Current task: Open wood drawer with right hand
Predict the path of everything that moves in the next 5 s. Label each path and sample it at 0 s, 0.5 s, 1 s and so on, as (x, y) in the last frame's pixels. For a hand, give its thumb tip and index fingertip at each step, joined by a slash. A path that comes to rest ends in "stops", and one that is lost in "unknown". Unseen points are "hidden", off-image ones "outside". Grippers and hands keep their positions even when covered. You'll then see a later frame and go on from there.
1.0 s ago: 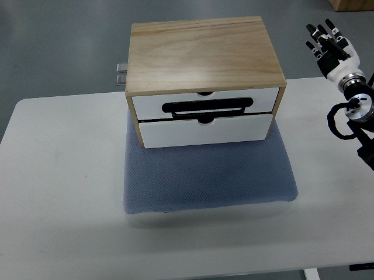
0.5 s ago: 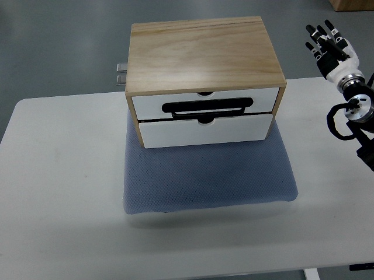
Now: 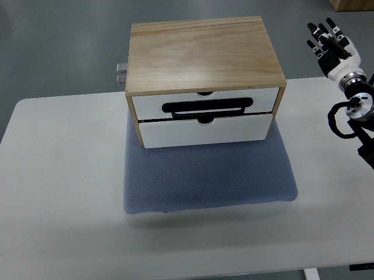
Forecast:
five-fingered robot hand: (310, 24)/(328, 19) (311, 23)/(330, 17) (308, 14)/(320, 9) (304, 4)/(310, 0) (274, 32)/(238, 6) (246, 73)/(195, 38) (236, 104)/(193, 73) (228, 128)/(191, 98) (223, 138)/(190, 106) (221, 141)/(189, 107) (216, 142)/(189, 107)

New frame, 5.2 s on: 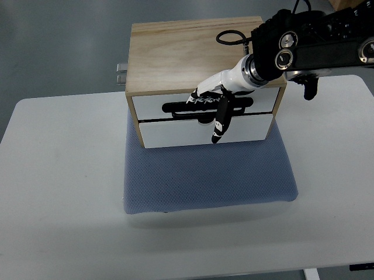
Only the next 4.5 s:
white-fronted wooden drawer with black handle: (206, 104) (206, 105) (206, 108) (207, 114) (208, 119) (208, 121) (209, 123) stops
five-fingered robot hand: (214, 142)/(188, 107) (213, 146)/(187, 112) (214, 151)/(185, 117) (215, 161)/(183, 129) (218, 172)/(182, 141) (220, 177)/(181, 147) (223, 180)/(180, 150) (224, 181)/(180, 152) outside outside

